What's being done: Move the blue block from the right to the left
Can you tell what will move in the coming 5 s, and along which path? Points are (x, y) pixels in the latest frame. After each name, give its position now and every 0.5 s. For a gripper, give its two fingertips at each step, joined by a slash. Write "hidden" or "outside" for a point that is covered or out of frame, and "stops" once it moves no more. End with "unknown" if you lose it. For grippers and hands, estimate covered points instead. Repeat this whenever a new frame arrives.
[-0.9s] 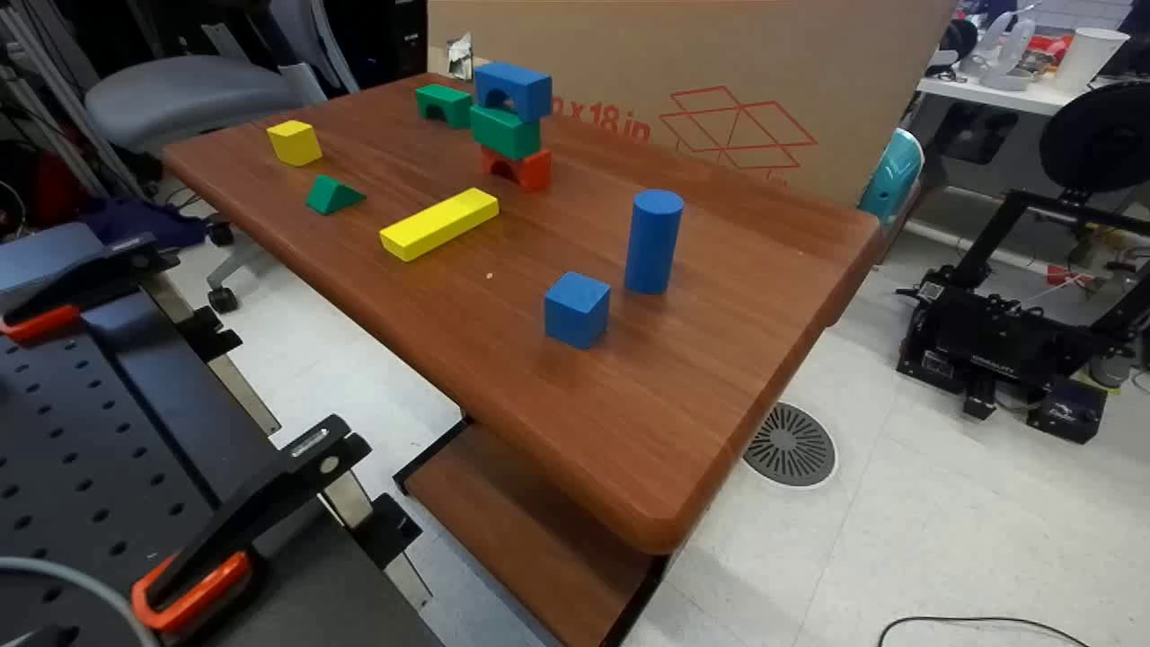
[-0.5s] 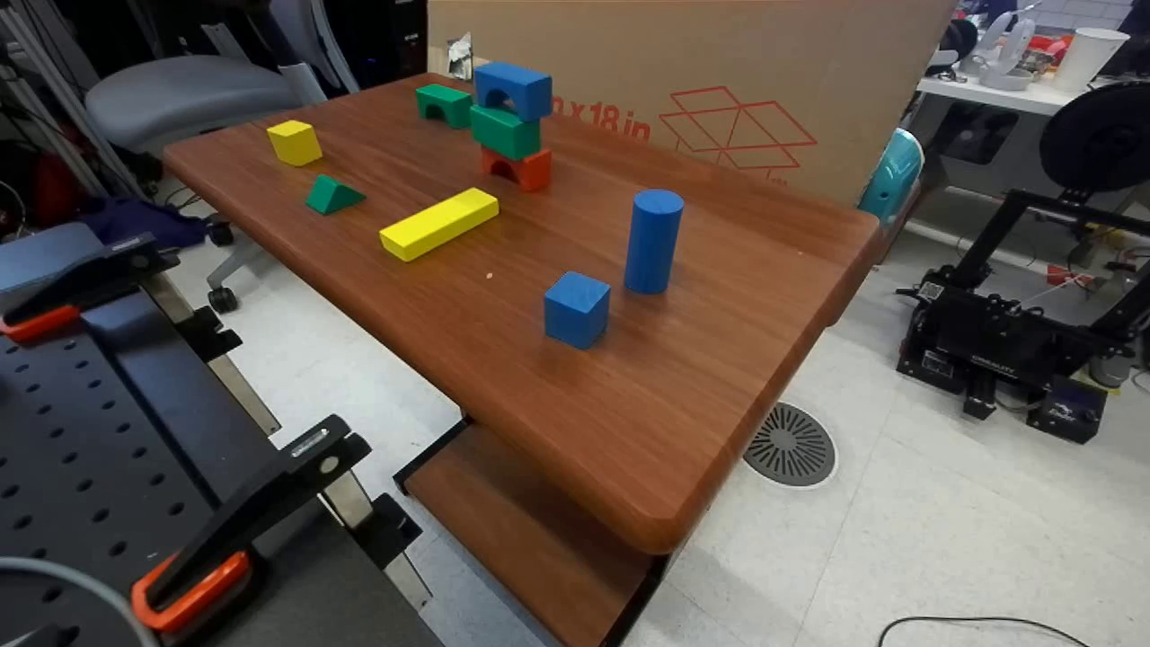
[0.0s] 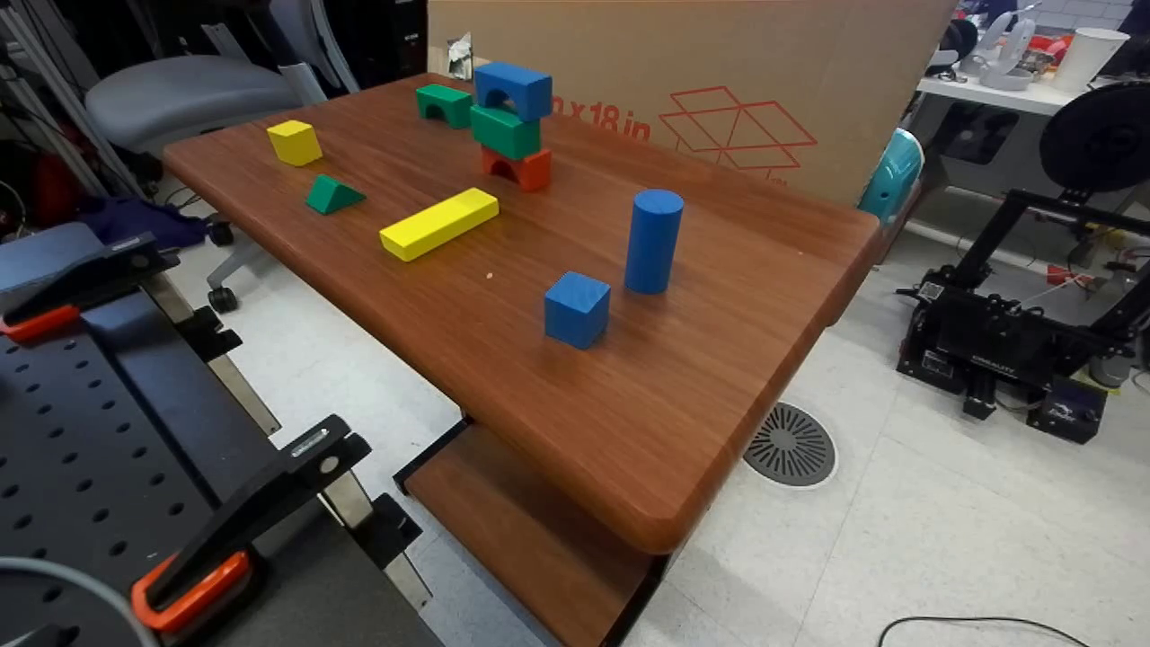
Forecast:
black robot gripper: outside outside outside outside outside (428, 0)/(511, 2) (449, 12)/(532, 25) (461, 30)/(543, 45) (464, 46)/(542, 64) (472, 60)/(547, 78) (482, 74)/(541, 93)

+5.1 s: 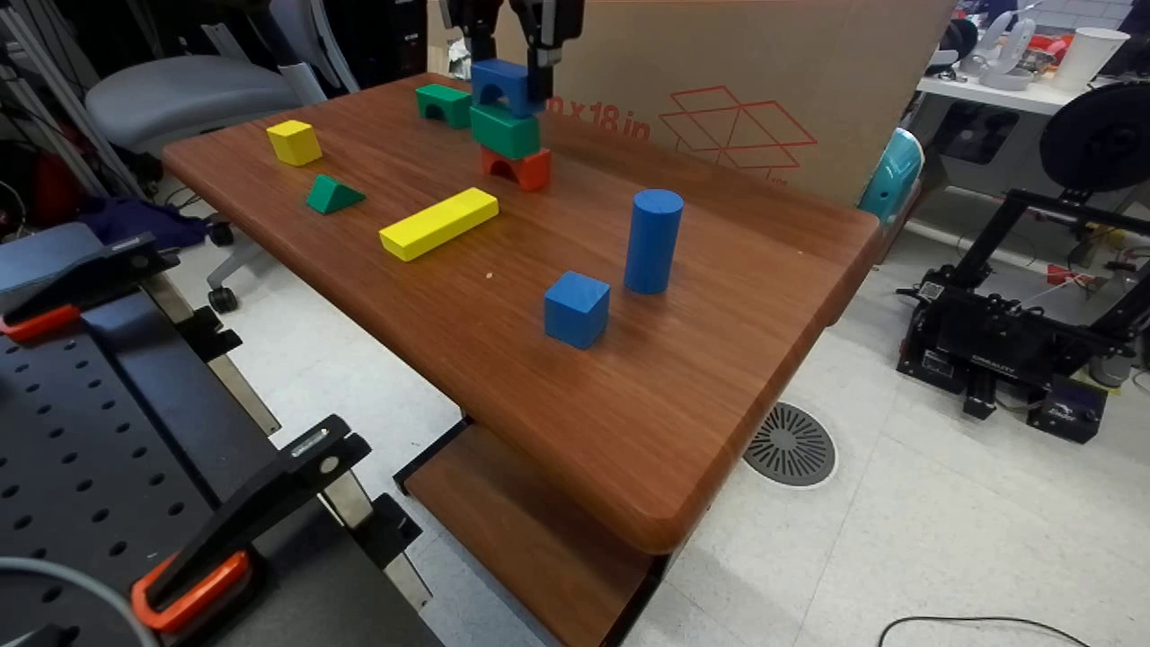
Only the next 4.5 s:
blue arch block: (509, 86) (493, 50) (447, 11) (415, 11) (428, 32) (435, 51) (437, 64) (437, 75) stops
black robot gripper: (485, 77)/(539, 97) (470, 42)/(524, 61) (425, 4)/(476, 20) (393, 6)/(441, 21) (407, 27)/(455, 43) (415, 44)/(460, 60) (417, 57)/(460, 73) (418, 65)/(463, 80) (416, 51)/(469, 65) (415, 34)/(473, 47)

